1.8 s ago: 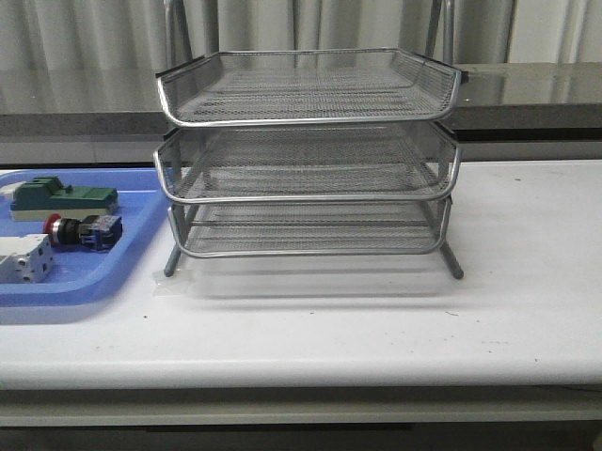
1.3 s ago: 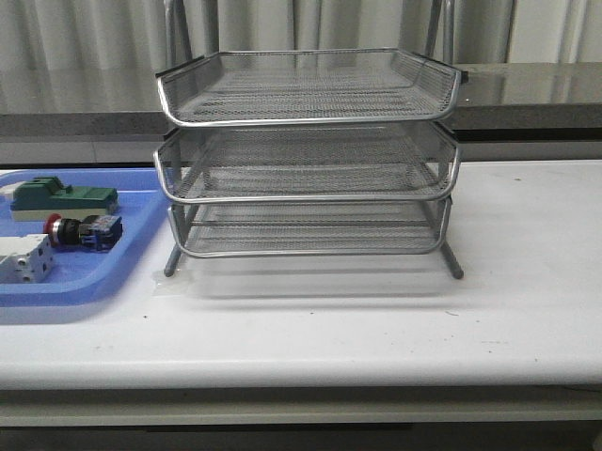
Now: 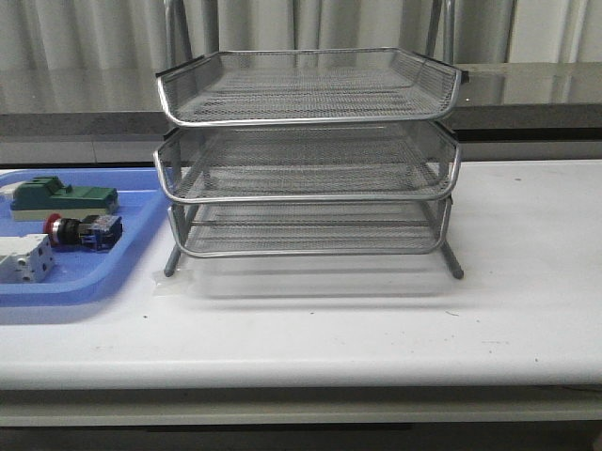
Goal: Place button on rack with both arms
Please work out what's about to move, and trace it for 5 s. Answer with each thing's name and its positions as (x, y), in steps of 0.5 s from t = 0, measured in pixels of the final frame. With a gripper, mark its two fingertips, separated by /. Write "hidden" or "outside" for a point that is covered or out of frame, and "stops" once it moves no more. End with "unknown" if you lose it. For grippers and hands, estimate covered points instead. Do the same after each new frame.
silver mesh rack tray: (308, 163) (308, 163) (308, 163) (308, 163) (308, 163) (306, 163) (306, 185) (307, 205) (307, 220) stops
robot's right gripper: outside outside (496, 77)/(533, 116) (445, 166)/(475, 199) (409, 179)/(433, 212) (408, 194)/(415, 205) (426, 240)/(434, 252) (474, 266)/(485, 279) (488, 261)/(531, 296) outside outside

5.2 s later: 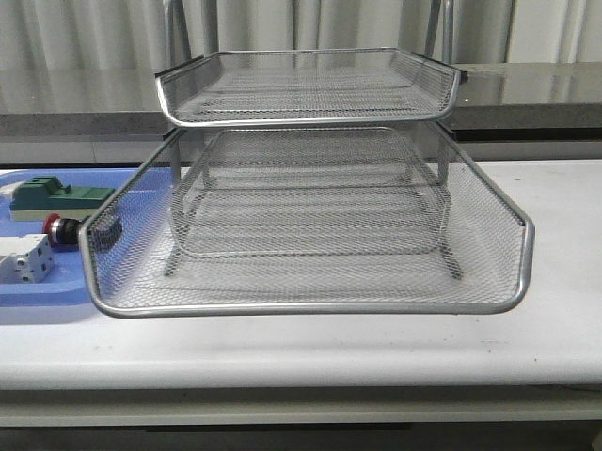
robot's left gripper: outside outside outside outside outside outside outside outside (14, 58)/(52, 77) (67, 163)/(84, 183) (79, 208)/(86, 231)

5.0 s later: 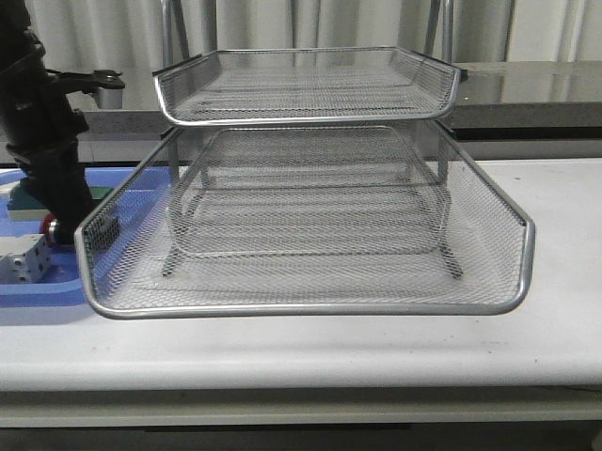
red-capped push button: (83, 232) (83, 232) (83, 232) (79, 184) (59, 74) (78, 4) (171, 15) (218, 92) (265, 168) (303, 230) (304, 232)
robot's left gripper: (79, 208)/(86, 231) (92, 223)/(97, 249) (93, 239)/(97, 259) (99, 208)/(101, 219) (63, 75)/(75, 86) outside/(79, 6) outside/(237, 6) (313, 117)/(325, 132) (317, 182)/(328, 200) (312, 176)/(331, 208) (263, 12)/(291, 27)

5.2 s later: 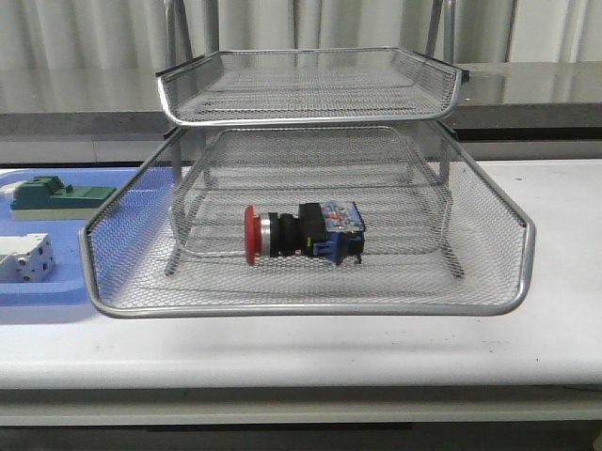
red-capped push button: (304, 233) (304, 233) (304, 233) (304, 233) (304, 233) (304, 233) (304, 233) (304, 233) (304, 233) (305, 224) (310, 182)
silver mesh rack tray: (307, 220) (307, 220) (307, 220) (307, 220) (307, 220) (307, 220) (307, 220) (307, 220) (307, 220) (307, 213) (309, 181)
robot's right gripper: outside outside outside outside outside outside outside (537, 286)/(537, 286) (409, 374)/(409, 374) (361, 380)/(361, 380) (356, 255)/(356, 255)

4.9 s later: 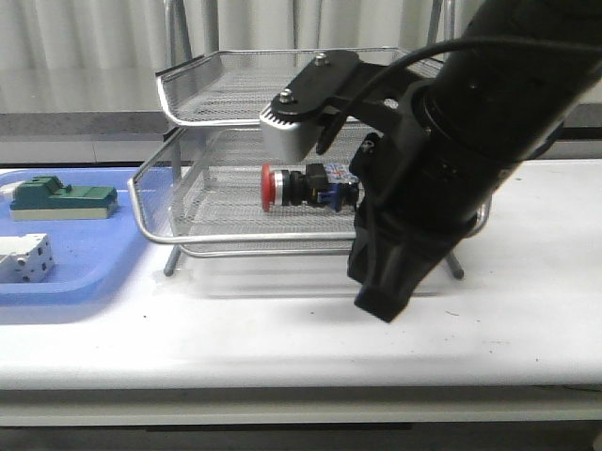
red-capped push button: (310, 187) (309, 161) stops
silver mesh rack tray: (309, 185) (309, 164) stops
robot's right gripper: (357, 280)/(357, 280) (354, 225)/(354, 225) (406, 137)/(406, 137) outside outside outside outside outside outside outside outside

